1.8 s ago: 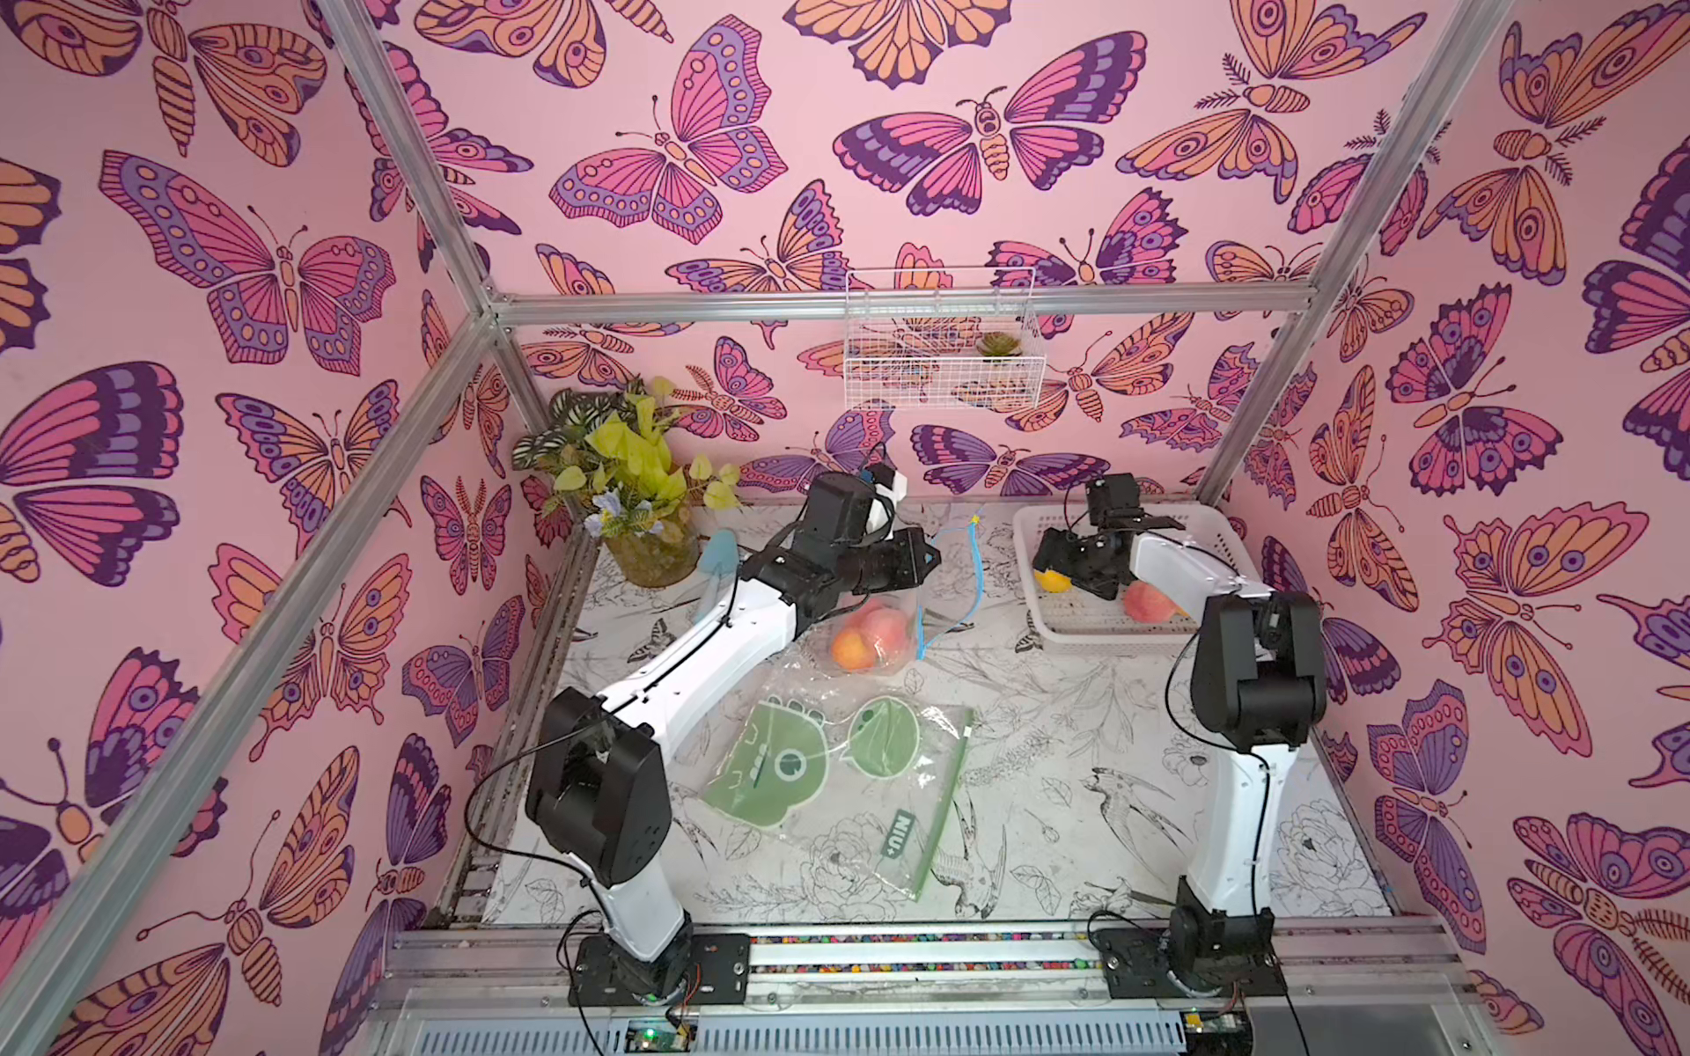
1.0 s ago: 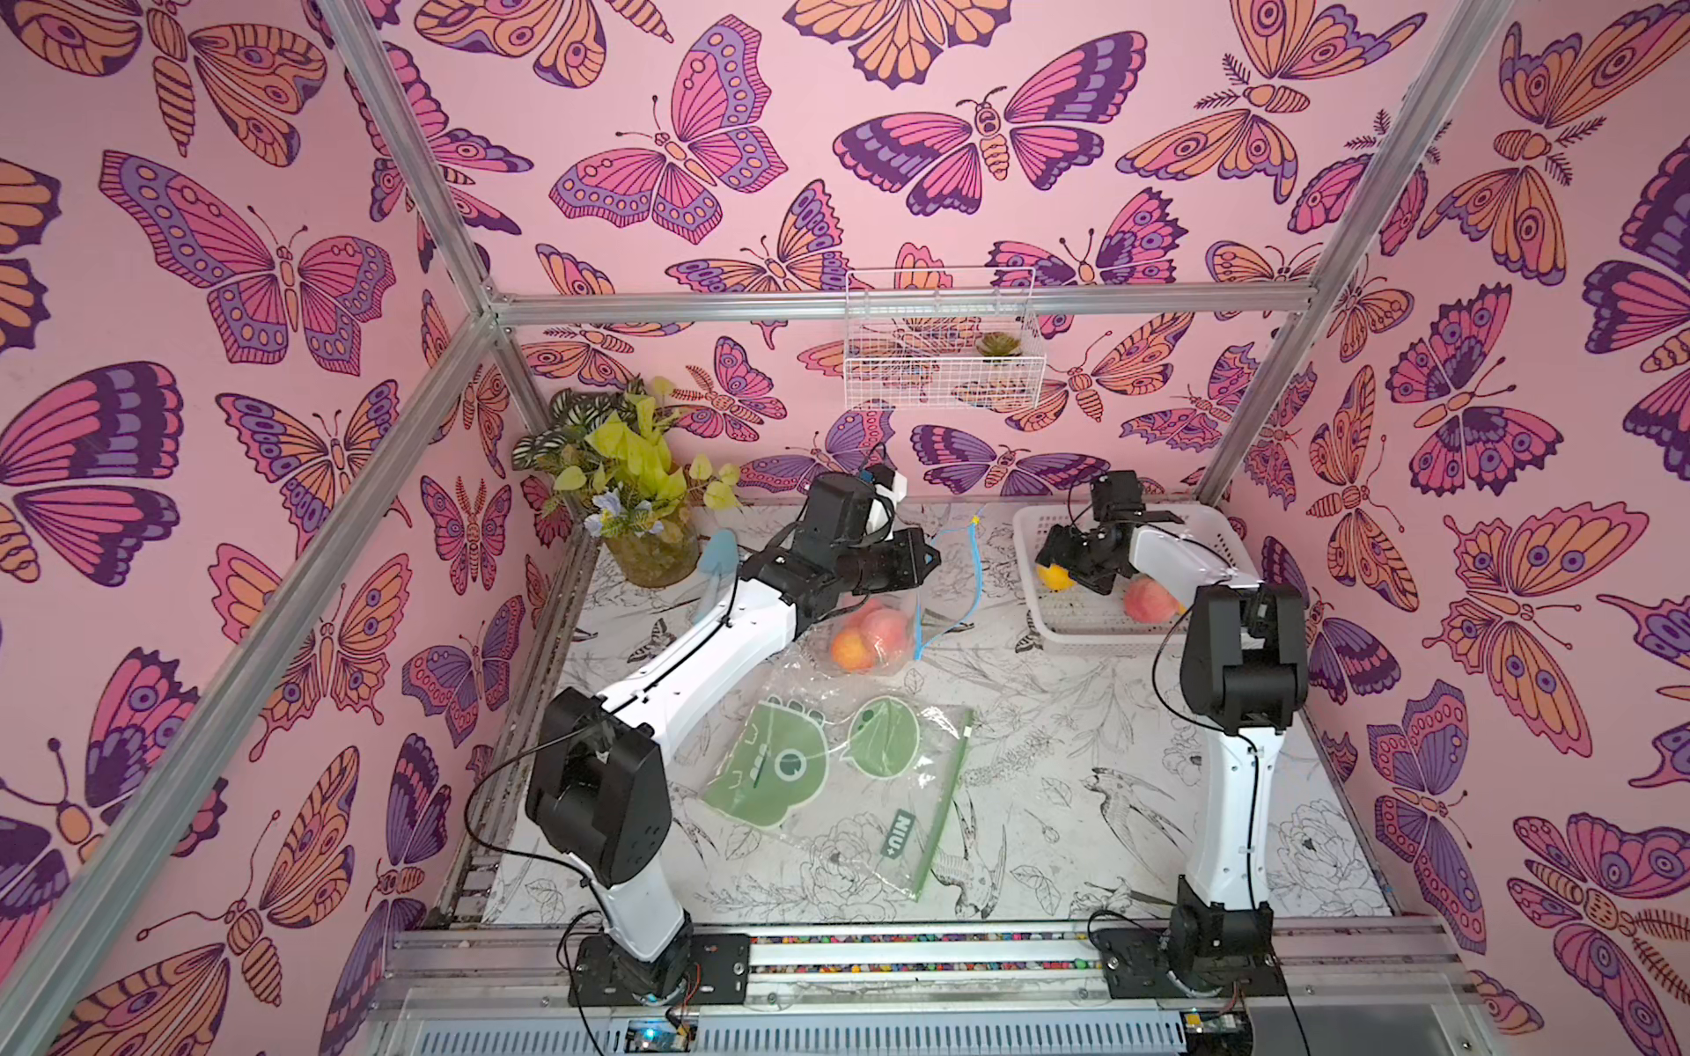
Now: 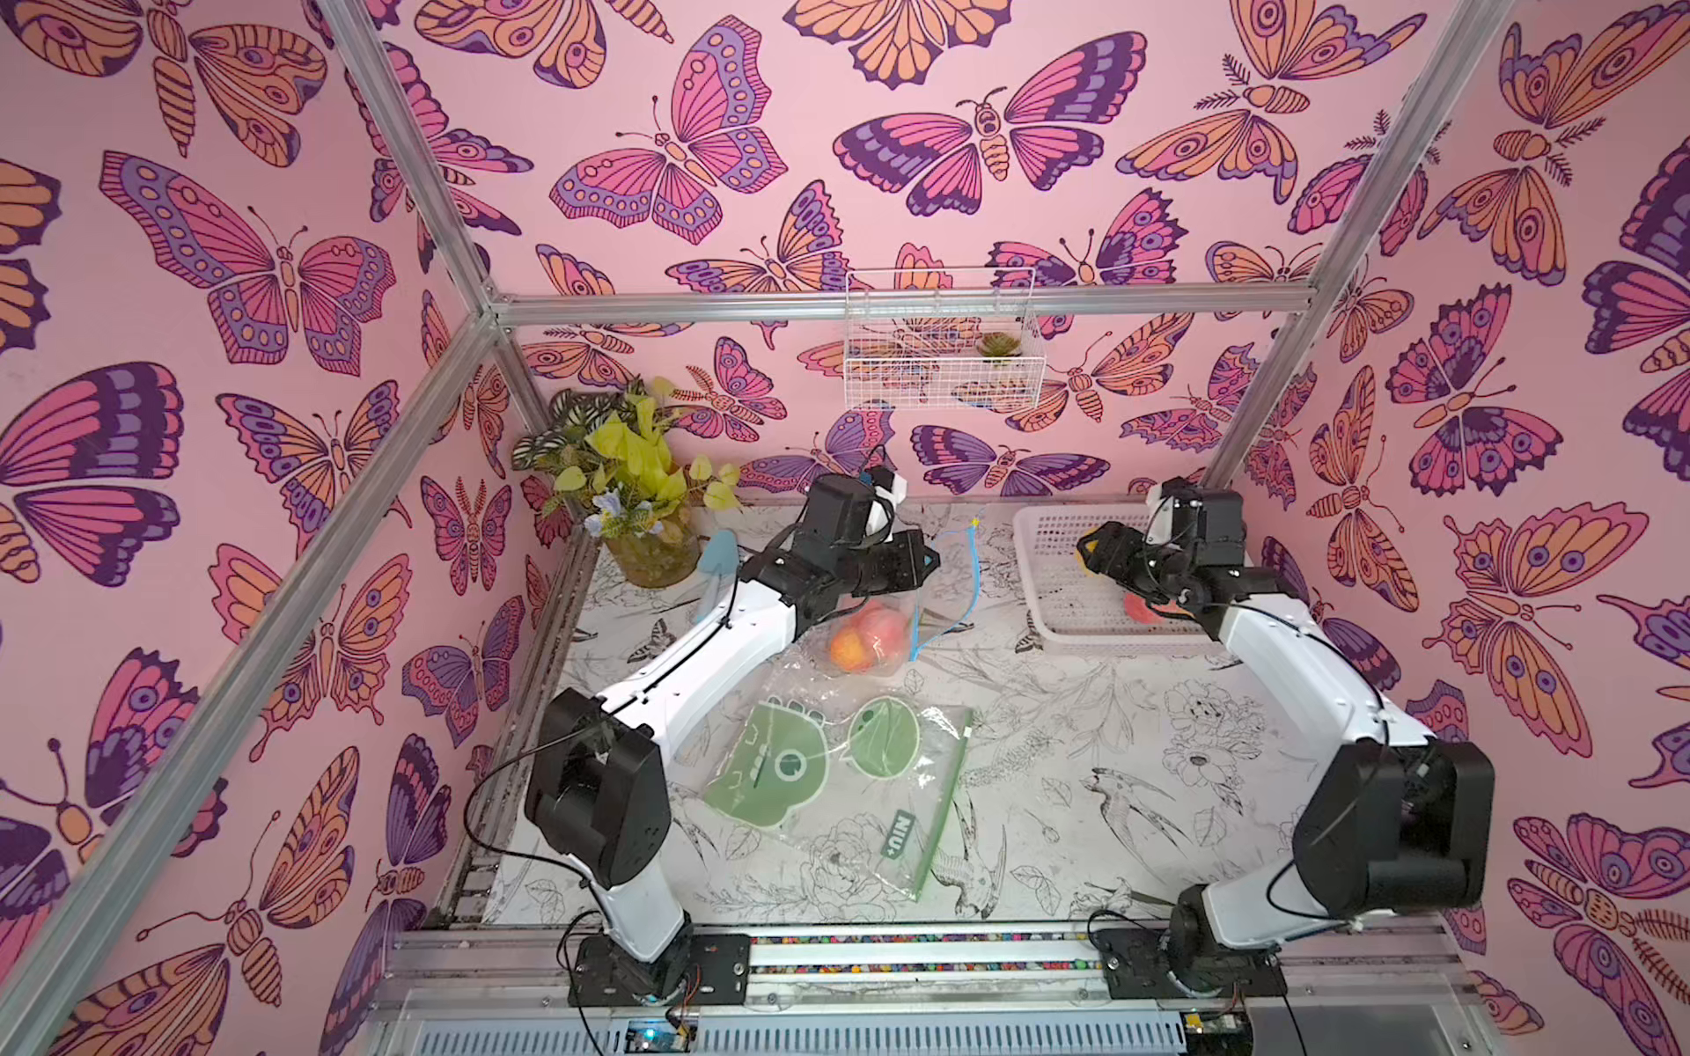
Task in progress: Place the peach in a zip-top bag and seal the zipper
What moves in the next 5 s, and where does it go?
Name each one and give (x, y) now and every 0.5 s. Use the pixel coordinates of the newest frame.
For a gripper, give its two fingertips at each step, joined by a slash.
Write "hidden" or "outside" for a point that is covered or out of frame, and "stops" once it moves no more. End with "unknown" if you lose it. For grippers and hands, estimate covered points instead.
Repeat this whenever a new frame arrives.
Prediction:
yellow peach: (1096, 549) (1034, 550) (972, 568) (960, 582) (957, 585) (953, 589) (952, 593) stops
robot's right gripper: (1080, 543)/(1117, 564) (1015, 546)/(1046, 557) (951, 571)/(980, 575) (945, 584)/(982, 589) (949, 583)/(991, 589) (936, 583)/(980, 590) (934, 574)/(973, 580) (938, 575)/(971, 579) (938, 566)/(981, 572) (966, 563)/(996, 568) (979, 571)/(984, 572)

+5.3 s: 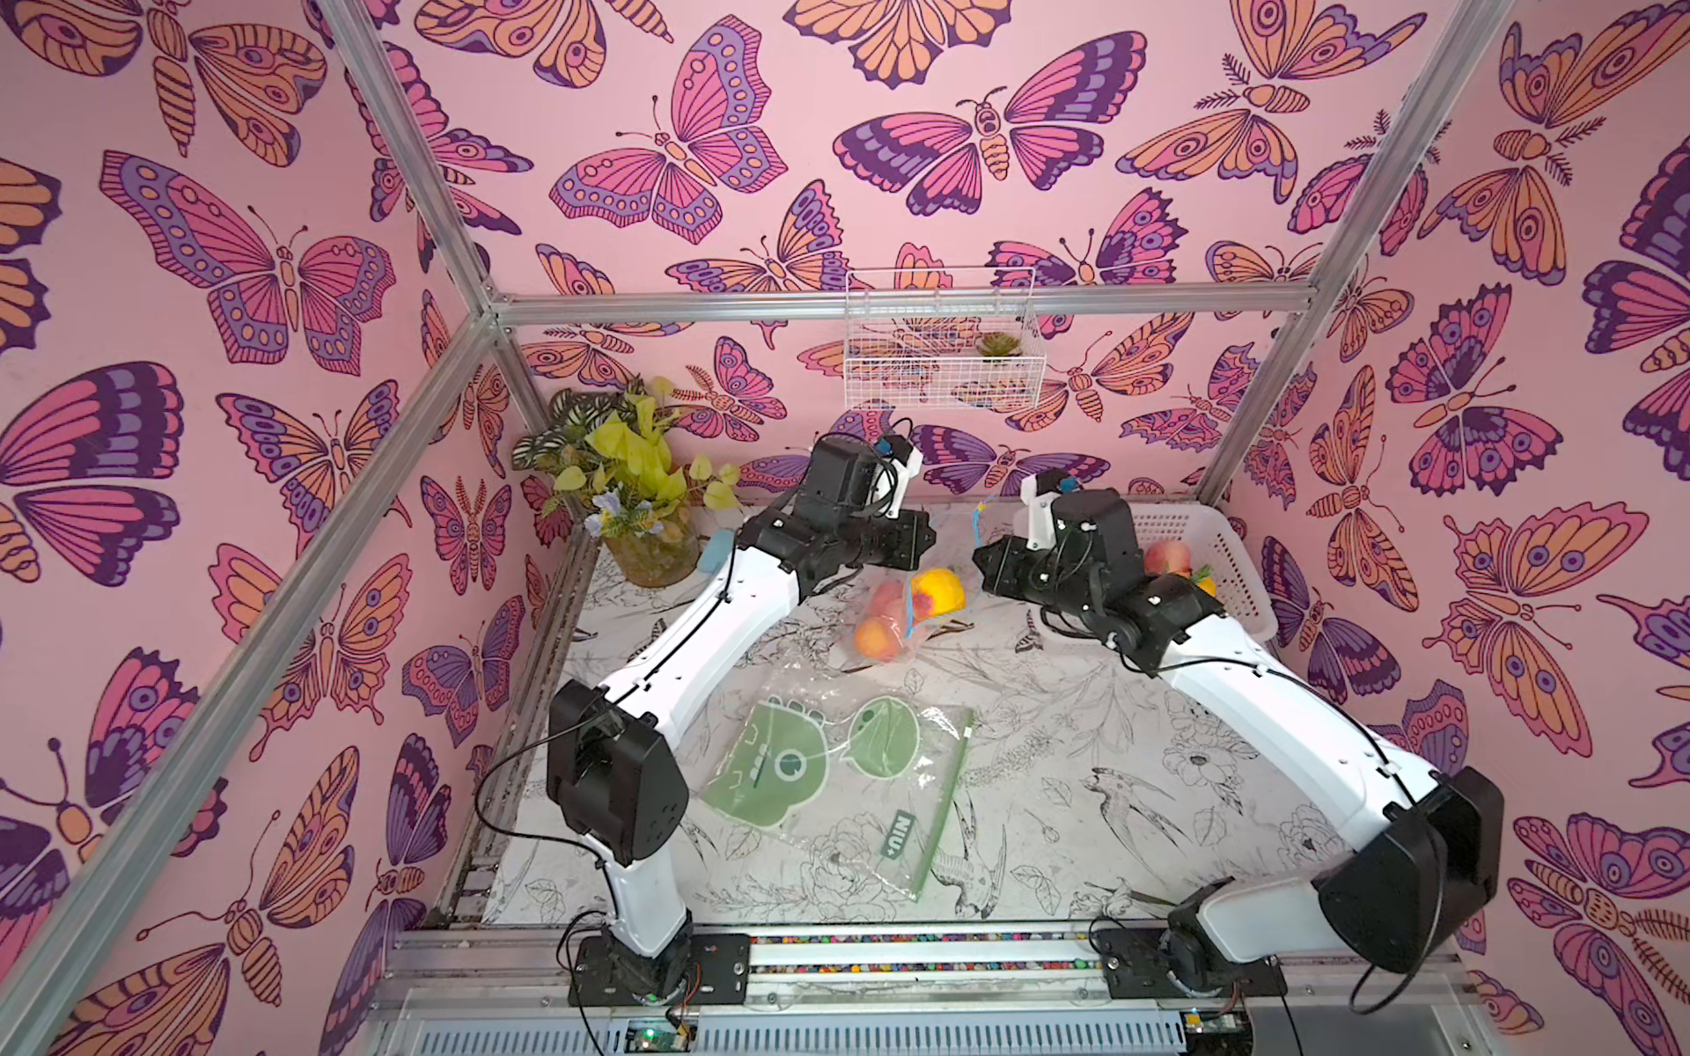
yellow peach: (937, 591) (937, 591) (918, 610) (916, 621) (913, 622) (908, 621) (903, 620) stops
orange-pink peach: (874, 636) (910, 633) (909, 642) stops
pink peach: (898, 612) (948, 607) (963, 622) (961, 629) stops
pink peach: (887, 597) hidden hidden hidden hidden hidden (929, 617) stops
robot's left gripper: (935, 538)/(936, 538) (937, 529)/(937, 529) (927, 529)/(928, 529) (941, 542)/(941, 542) (941, 543)/(942, 543) (932, 537)/(951, 551) (949, 523)/(976, 560) (980, 535)/(995, 572) (987, 549)/(997, 577) (994, 559)/(1000, 579) (998, 567)/(1000, 572)
robot's right gripper: (974, 554)/(977, 555) (989, 544)/(1016, 549) (1038, 561)/(1068, 548) (1011, 564)/(1027, 538) (1008, 563)/(1013, 553) (1004, 561)/(1004, 560) (1000, 565)/(1000, 564) stops

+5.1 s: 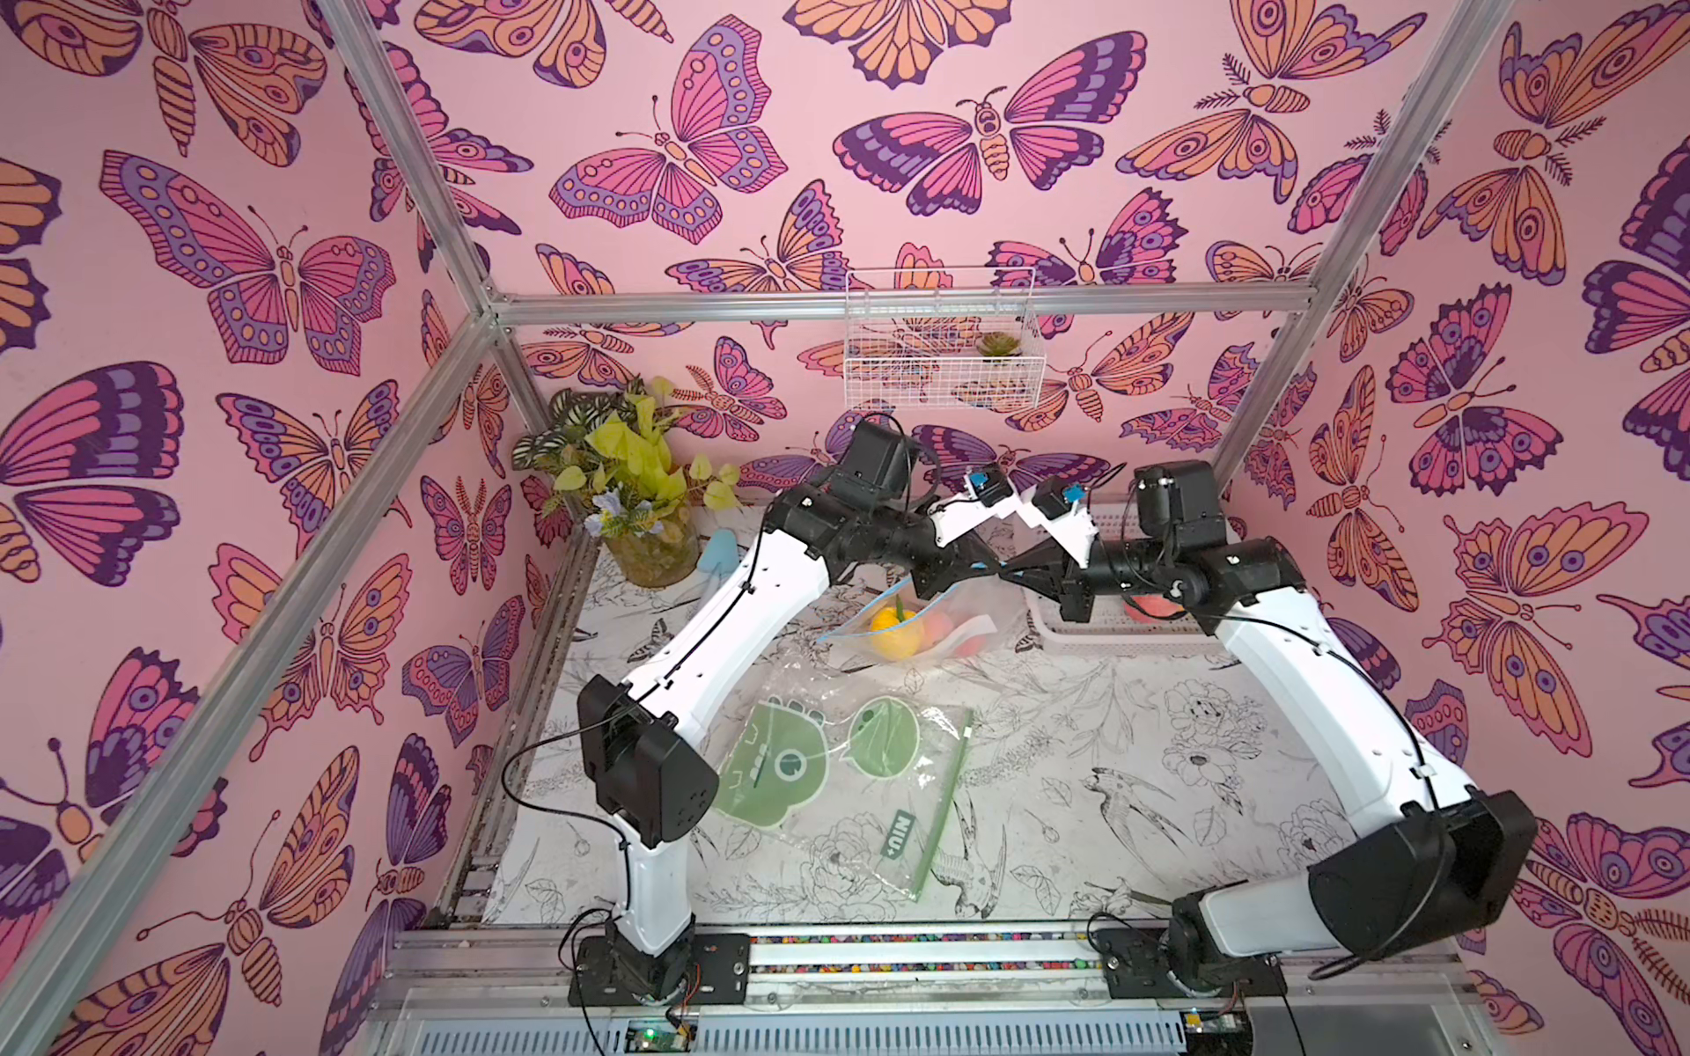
robot's left gripper: (998, 565)/(1000, 570) (998, 558)/(999, 563) (992, 557)/(994, 562) (979, 552)/(981, 557) (961, 555)/(964, 560) (942, 564)/(945, 569) (926, 570)/(929, 575) (907, 576)/(910, 581) (886, 589)/(890, 594) (875, 597)/(880, 603) (872, 558)/(899, 588)
robot's right gripper: (1000, 571)/(1000, 570) (1003, 563)/(1004, 562) (1006, 558)/(1007, 558) (1010, 549)/(1011, 548) (1014, 542)/(1015, 541) (1023, 536)/(1024, 535) (1029, 529)/(1030, 528) stops

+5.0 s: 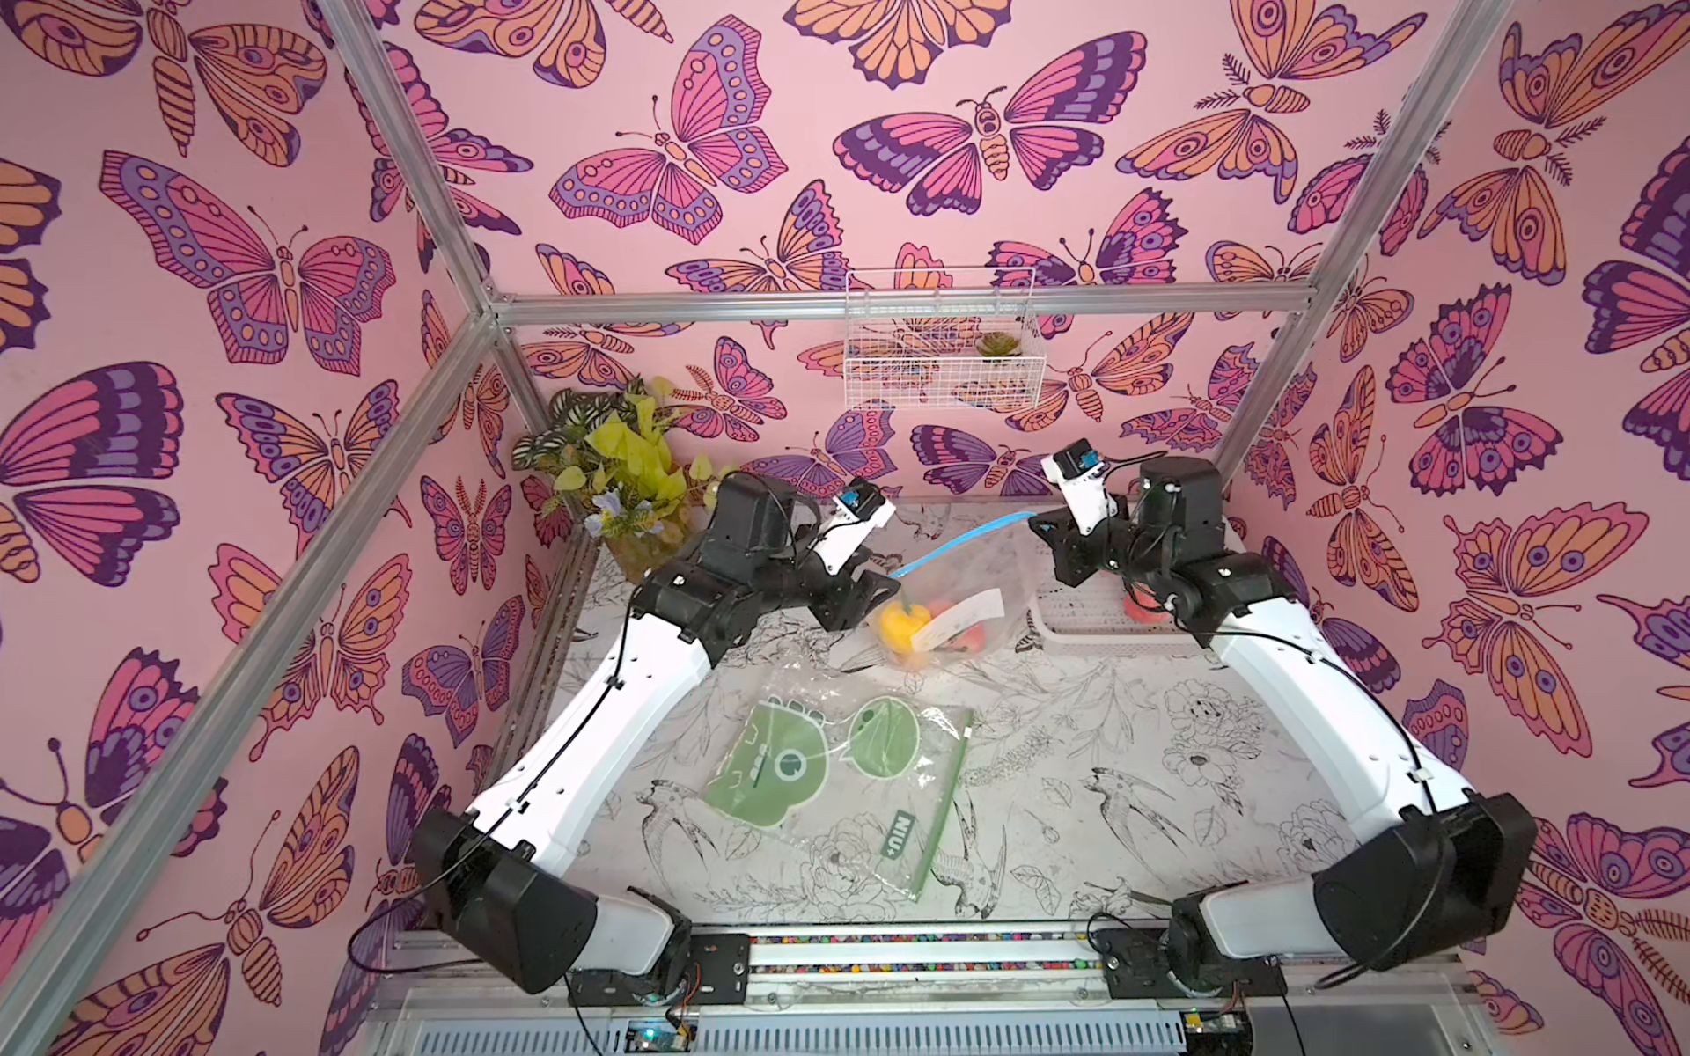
yellow peach: (900, 626) (903, 626) (903, 626) (886, 612) (837, 585) hidden hidden hidden hidden hidden (863, 573)
clear bag with blue zipper: (945, 591) (945, 589) (945, 589) (921, 562) (858, 531) (832, 538) (860, 552) (881, 554) stops
orange-pink peach: (903, 649) (903, 649) (903, 649) (896, 642) (843, 612) (824, 602) (821, 587) (820, 577) (814, 569) (816, 565) hidden
pink peach: (967, 634) (967, 634) (967, 634) (946, 620) (883, 585) hidden (850, 549) (847, 551) (845, 545) (845, 542) hidden
pink peach: (935, 618) (935, 618) (935, 618) (920, 612) hidden hidden (832, 546) (831, 539) (813, 529) stops
robot's left gripper: (872, 558)/(899, 588) (900, 540)/(925, 570) (918, 561)/(921, 564) (901, 537)/(902, 537) (837, 488)/(838, 488) (836, 513)/(837, 513) (920, 566)/(921, 566) (961, 570)/(962, 570) (956, 558)/(957, 558) (944, 551)/(970, 548) (918, 527)/(962, 524)
robot's right gripper: (1030, 522)/(1031, 521) (1028, 523)/(1029, 522) (1028, 523)/(1028, 522) (1023, 531)/(1065, 505) (1046, 513)/(1097, 491) (1046, 528)/(1097, 508) (1058, 545)/(1110, 525) (1072, 557)/(1126, 538) (1074, 577)/(1127, 562) (1074, 587)/(1128, 573) (1074, 594)/(1128, 582)

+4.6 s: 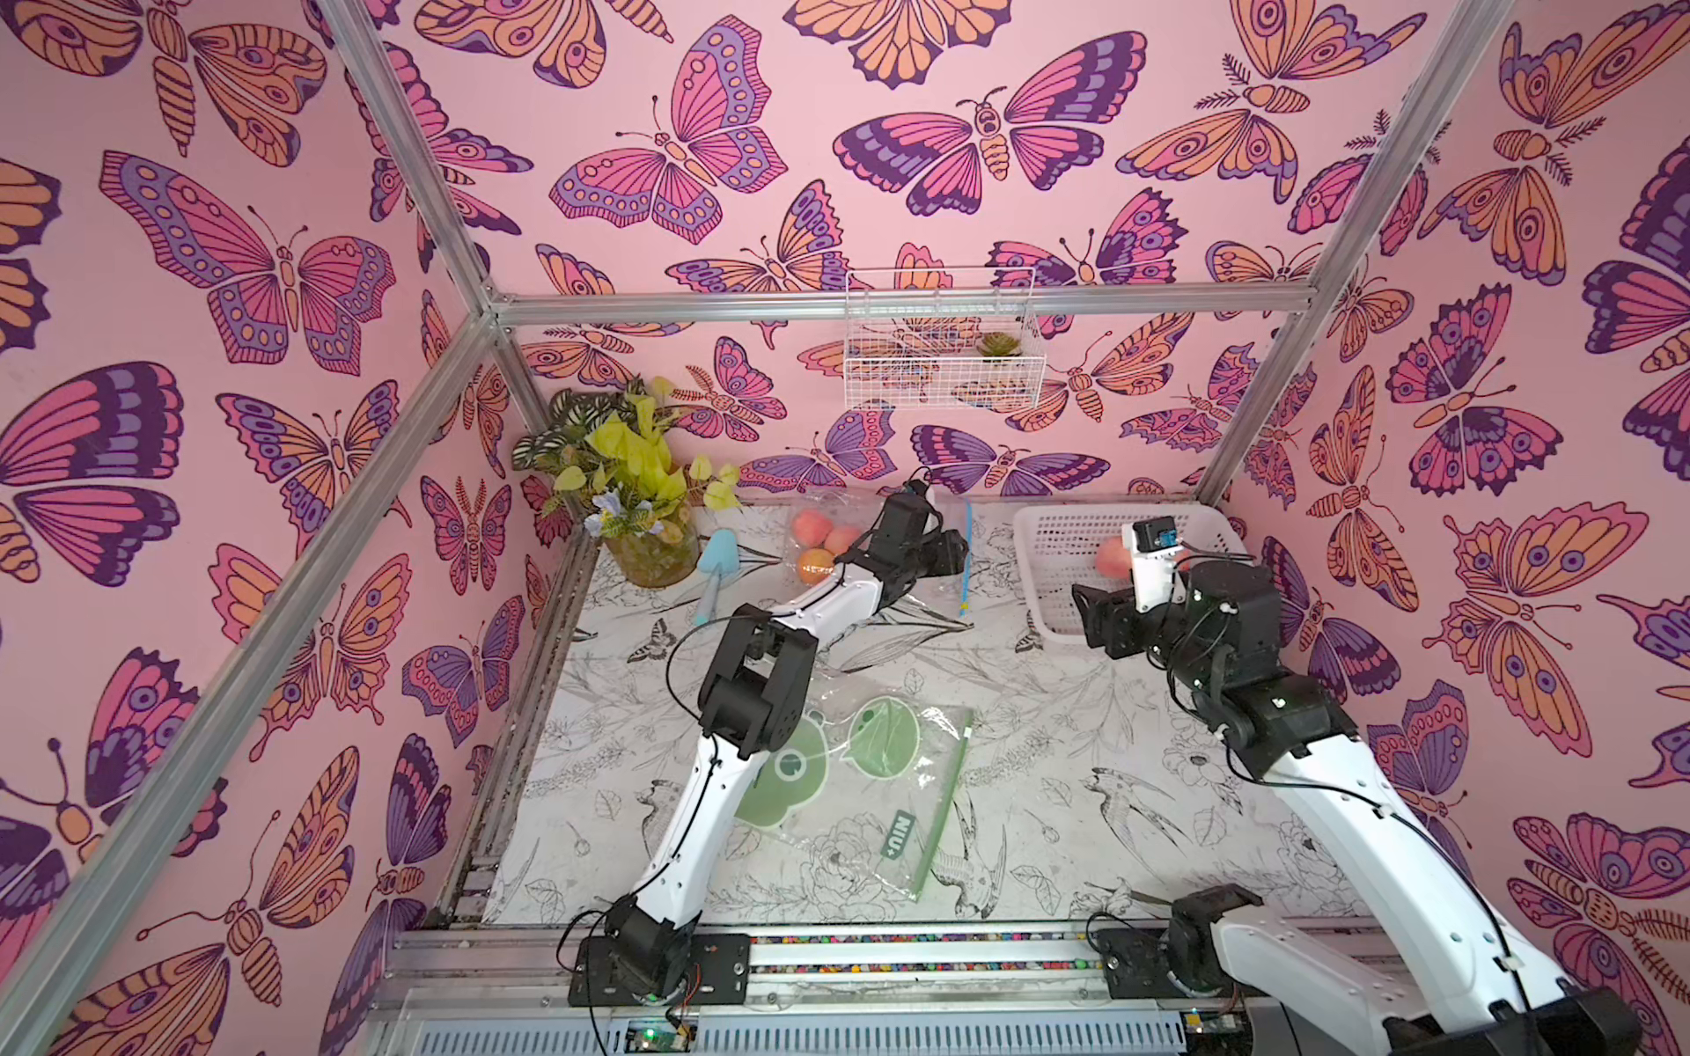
robot's left gripper: (939, 550)/(971, 547) (913, 526)/(958, 524) (856, 634)/(902, 636) (841, 730)/(878, 735) (859, 774)/(877, 775) stops
robot's right gripper: (1074, 588)/(1127, 575) (1074, 595)/(1128, 583) (1068, 620)/(1117, 612) (1005, 718)/(1039, 714) (969, 752)/(991, 756) (953, 759)/(969, 765) (944, 762)/(958, 768) (951, 773)/(968, 779) (947, 775)/(958, 778) (938, 768)/(948, 772) (926, 754)/(927, 754)

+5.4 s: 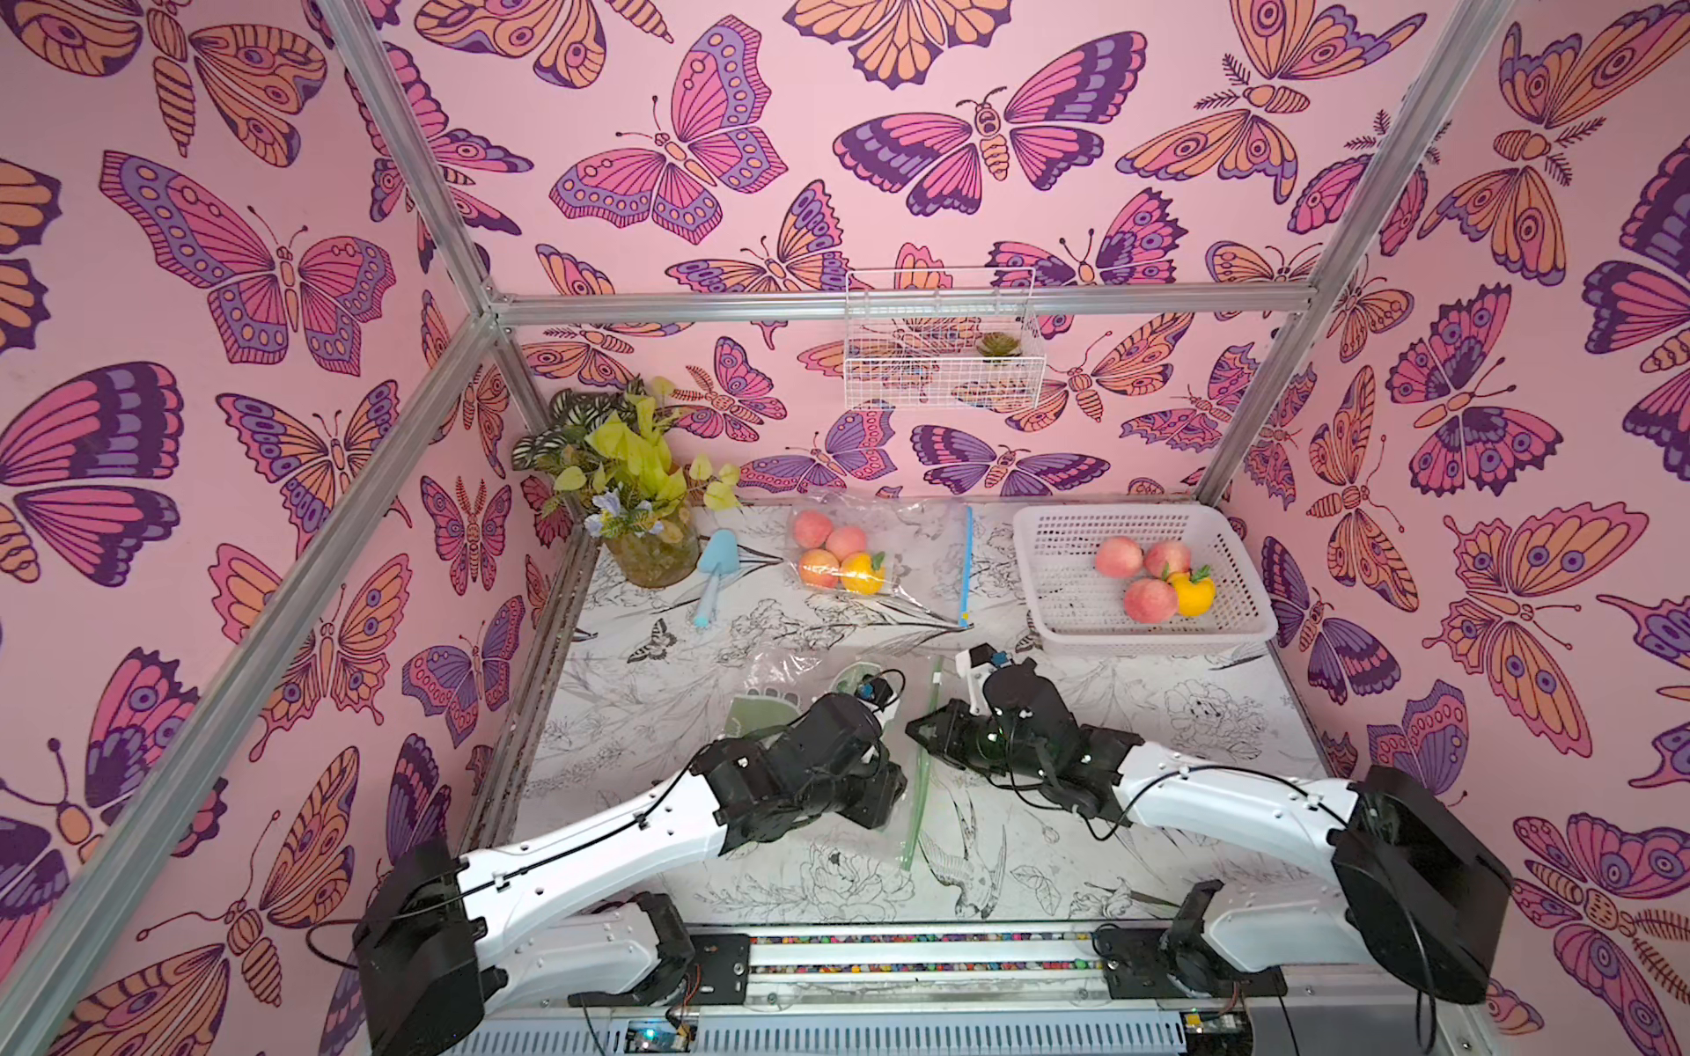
green-printed zip bag: (829, 750) (816, 737) (817, 735) (818, 732) (817, 731) (818, 728) (814, 726) (818, 713) (820, 701) stops
robot's left gripper: (871, 769)/(903, 783) (874, 759)/(910, 777) (876, 760)/(894, 768) (870, 754)/(899, 769) (870, 747)/(894, 761) (872, 748)/(891, 760) (882, 752)/(883, 753) (879, 719)/(880, 719) stops
robot's right gripper: (908, 729)/(909, 729) (897, 719)/(897, 720) (897, 720)/(898, 720) (897, 719)/(898, 719) (897, 718)/(898, 719) (899, 718)/(900, 719) (896, 715)/(896, 715) (897, 659)/(926, 664) (902, 681)/(928, 681) (902, 686)/(930, 685) (892, 696)/(916, 695)

